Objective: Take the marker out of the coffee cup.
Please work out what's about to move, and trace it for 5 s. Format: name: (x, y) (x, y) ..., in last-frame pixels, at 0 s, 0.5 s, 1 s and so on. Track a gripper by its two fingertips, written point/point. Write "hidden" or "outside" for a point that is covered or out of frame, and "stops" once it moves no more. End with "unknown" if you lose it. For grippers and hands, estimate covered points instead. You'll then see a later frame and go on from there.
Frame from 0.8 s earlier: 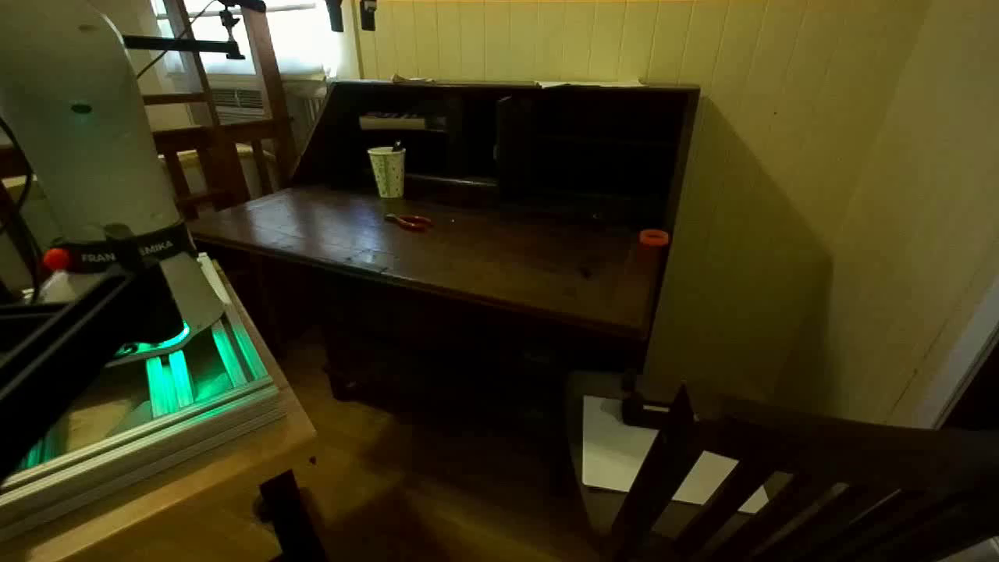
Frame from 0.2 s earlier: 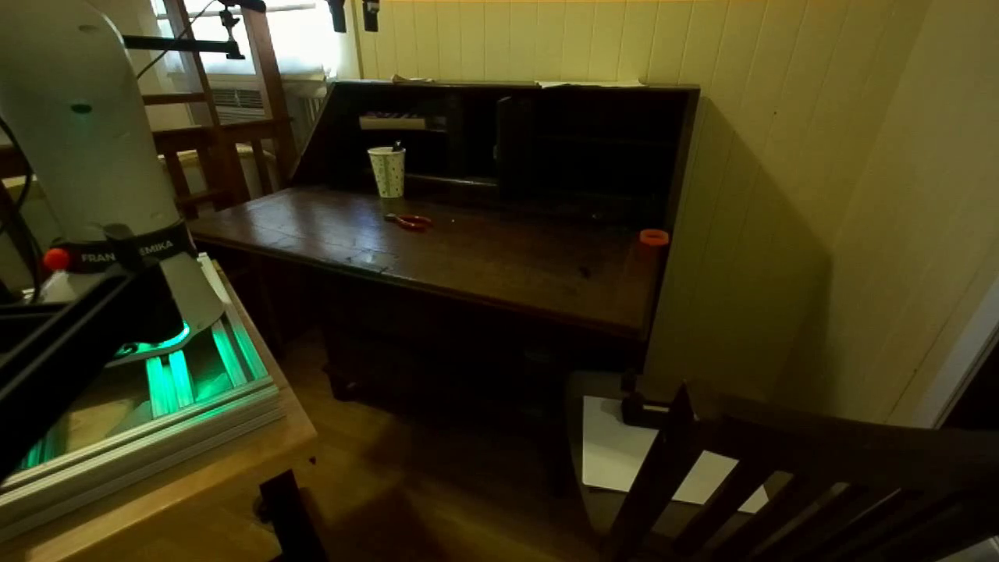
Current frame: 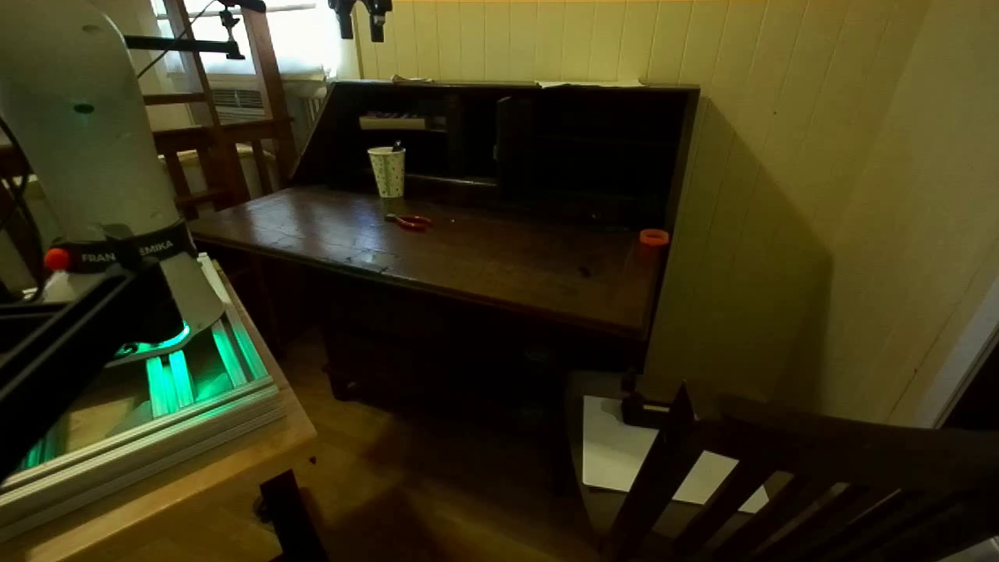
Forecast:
gripper: (379, 43)/(351, 41) (378, 86)/(356, 77) (393, 116)/(372, 110) (396, 115)/(374, 109) (403, 130)/(379, 127) (412, 134)/(389, 132) (408, 138)/(391, 136) (406, 140)/(390, 138) stops

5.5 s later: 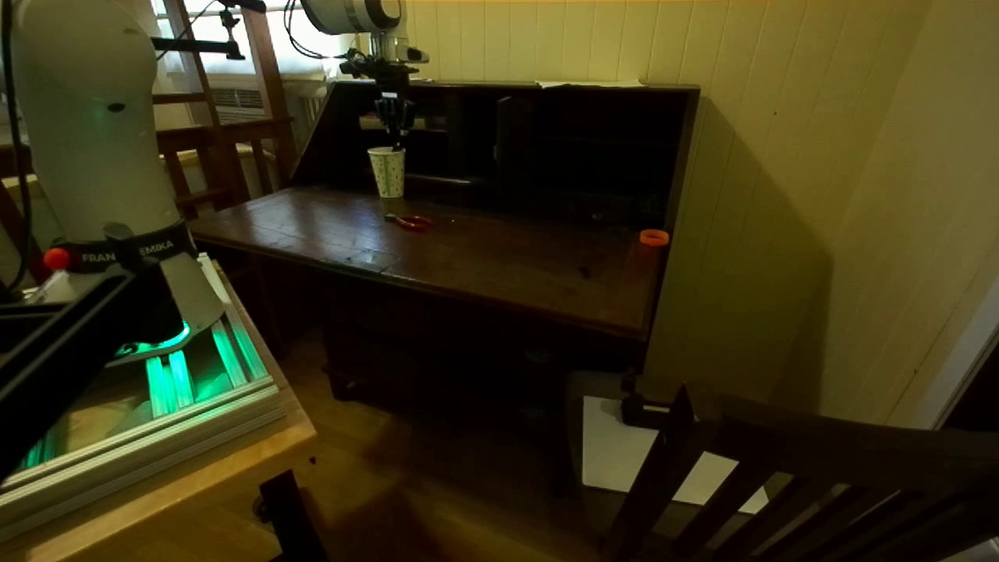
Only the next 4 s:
marker with black cap: (392, 169) (391, 165) (392, 123) (417, 51) (463, 24) (467, 40) (467, 53) (467, 67) (467, 75)
gripper: (405, 146)/(396, 144) (403, 145)/(399, 144) (397, 104)/(393, 104) (424, 18)/(420, 19) outside (473, 26)/(470, 21) (484, 51)/(481, 45) (482, 75)/(479, 70) (480, 83)/(474, 77)

